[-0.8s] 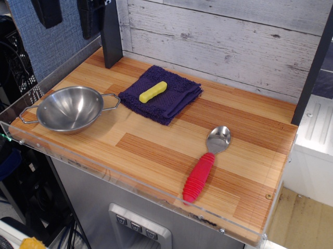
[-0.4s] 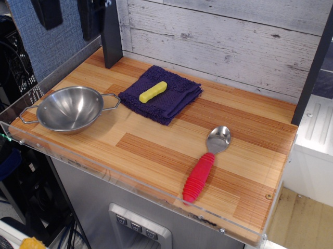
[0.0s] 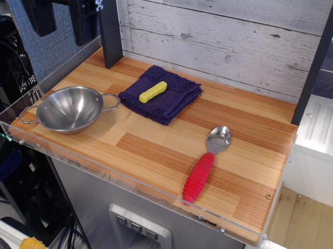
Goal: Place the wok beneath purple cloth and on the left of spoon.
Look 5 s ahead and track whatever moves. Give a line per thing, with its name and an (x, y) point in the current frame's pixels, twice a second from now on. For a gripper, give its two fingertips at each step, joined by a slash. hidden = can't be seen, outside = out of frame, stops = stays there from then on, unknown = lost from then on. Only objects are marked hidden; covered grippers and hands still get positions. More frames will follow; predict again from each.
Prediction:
small steel wok: (70, 109) (70, 109) (70, 109) (69, 111) (67, 113) (65, 113) (66, 112) (65, 112) (66, 111) (66, 106) (83, 112)
black robot gripper: (46, 34)/(84, 44) (53, 61)/(88, 72) (60, 89)/(92, 101) (64, 113)/(94, 126) (65, 137)/(96, 149) (70, 136)/(101, 150) (76, 117)/(107, 130) (76, 124)/(106, 139) (80, 124)/(98, 135) (80, 112)/(92, 120) (95, 112)/(106, 118)

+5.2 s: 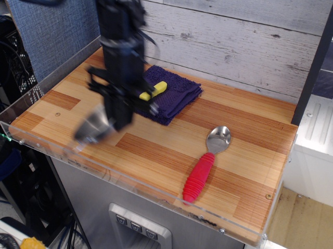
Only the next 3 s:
small steel wok: (99, 123) (132, 138) (141, 142) (144, 143) stops
black robot gripper: (112, 123)/(122, 129) (148, 149)/(157, 155) (147, 139)/(166, 149) (136, 119)/(167, 134) (123, 93)/(164, 114) (108, 77)/(152, 96) (105, 74)/(149, 93)

